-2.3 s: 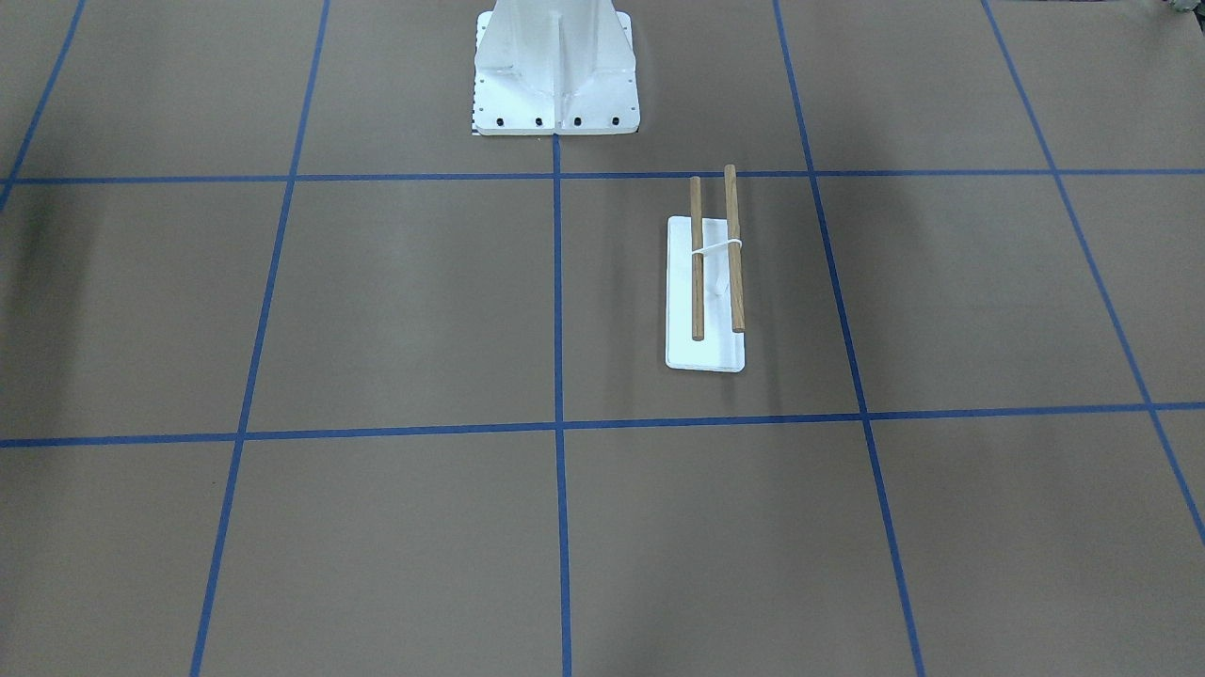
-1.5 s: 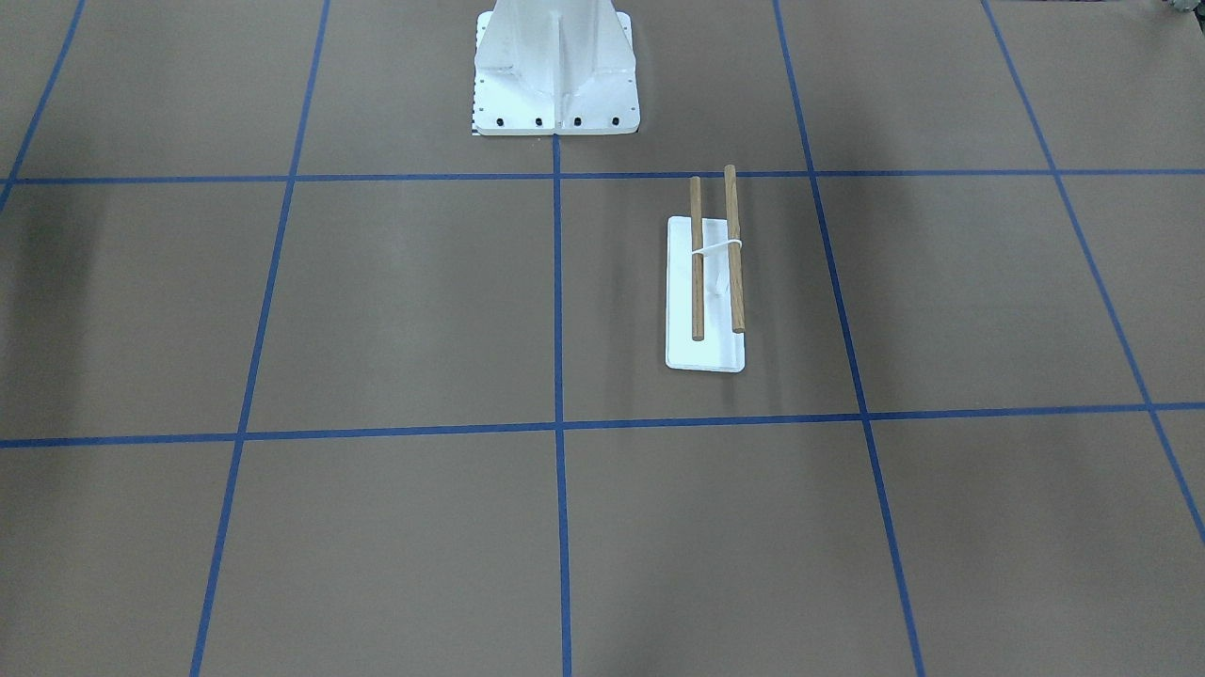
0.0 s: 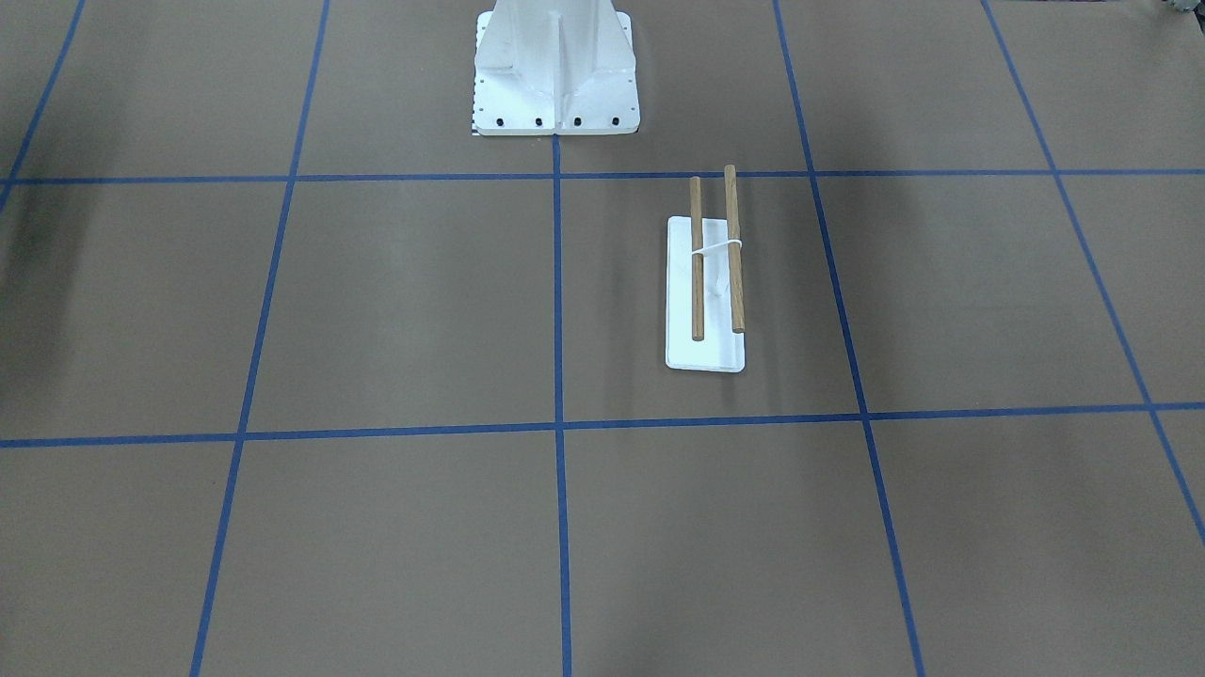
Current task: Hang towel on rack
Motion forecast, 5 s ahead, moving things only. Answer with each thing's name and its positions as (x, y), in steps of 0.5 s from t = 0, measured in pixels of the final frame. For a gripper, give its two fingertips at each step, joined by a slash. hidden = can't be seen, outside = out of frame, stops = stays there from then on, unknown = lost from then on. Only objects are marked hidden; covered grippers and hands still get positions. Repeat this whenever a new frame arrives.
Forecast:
grey and blue towel: hidden hidden hidden hidden hidden hidden hidden hidden (0, 329) (119, 312) (279, 288)
robot's left gripper: outside outside outside outside outside outside outside outside (1162, 274)/(1110, 277) (975, 303)/(940, 324) (804, 262)/(770, 295)
robot's right gripper: outside outside outside outside outside outside outside outside outside outside (227, 260)/(226, 260)

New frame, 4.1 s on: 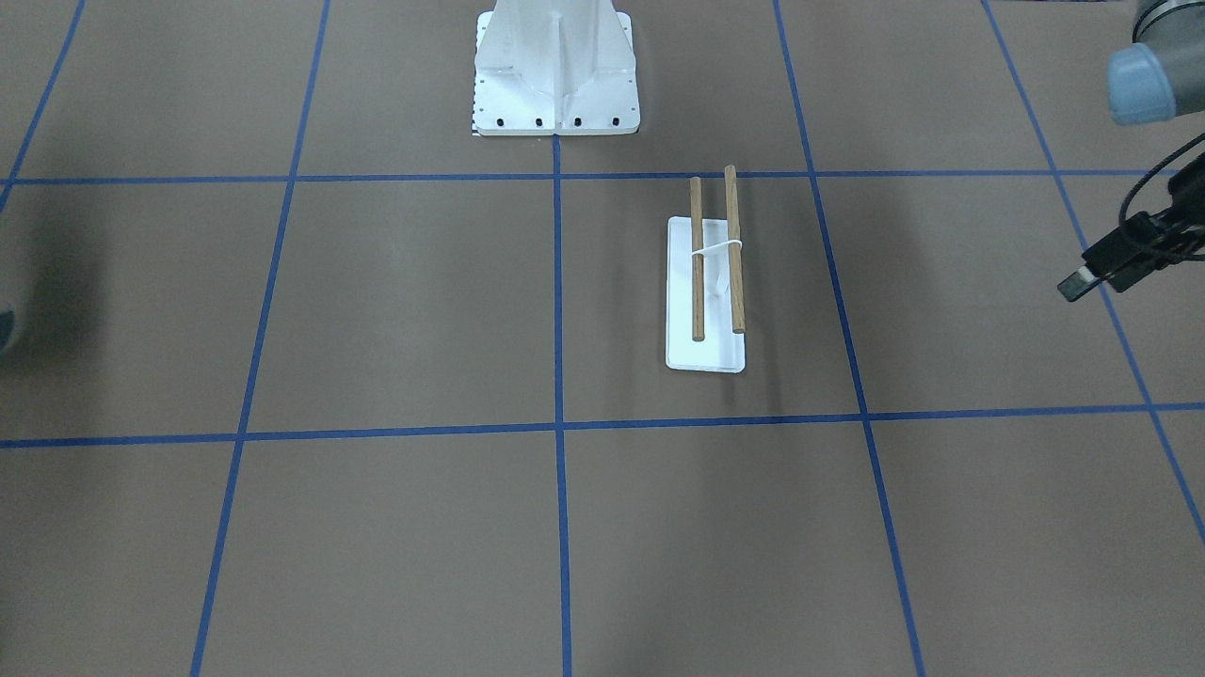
grey and blue towel: (0, 329) (160, 306) (321, 282) (426, 267) (481, 259) (509, 254) (518, 251) (522, 249) (522, 248) (557, 251) (605, 255)
robot's left gripper: (1106, 288)/(1061, 295) (933, 298)/(899, 323) (764, 249)/(729, 284) (646, 218)/(606, 254) (593, 212)/(552, 243) (573, 215)/(531, 246) (565, 218)/(525, 248) (544, 226)/(524, 241) (530, 230)/(529, 231) (568, 243)/(567, 243) (637, 256)/(636, 256)
robot's right gripper: outside (32, 303)/(31, 304) (281, 247)/(279, 247) (420, 220)/(419, 221) (465, 211)/(464, 211) (481, 205)/(480, 206) (489, 202)/(488, 202) (494, 201)/(493, 202) (500, 200)/(493, 204) (484, 184)/(415, 224) (392, 218)/(310, 252)

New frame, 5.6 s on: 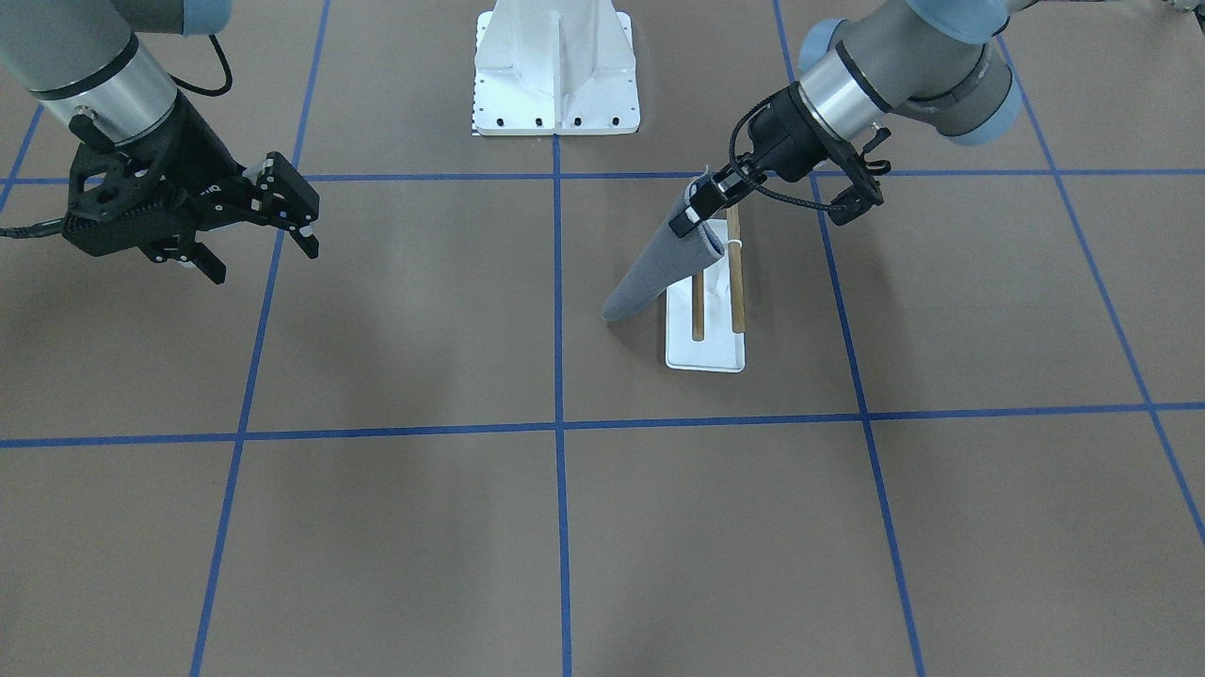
grey and blue towel: (666, 259) (702, 261) (721, 263) (737, 265) (742, 266) (726, 271) (706, 276) stops
robot's left gripper: (678, 230)/(677, 230) (729, 237)/(728, 238) (781, 253)/(780, 253) (801, 257)/(800, 258) (807, 263)/(806, 263) (831, 259)/(815, 273) (910, 286)/(881, 301) (1079, 306)/(1027, 308) (1202, 295)/(1136, 288) outside/(1168, 266) outside/(1181, 262)
robot's right gripper: (307, 258)/(220, 281) (257, 288)/(168, 305) (243, 299)/(153, 315) (239, 303)/(148, 318) (238, 306)/(147, 321) (236, 308)/(145, 323) (192, 317)/(98, 330) (62, 340)/outside outside outside outside

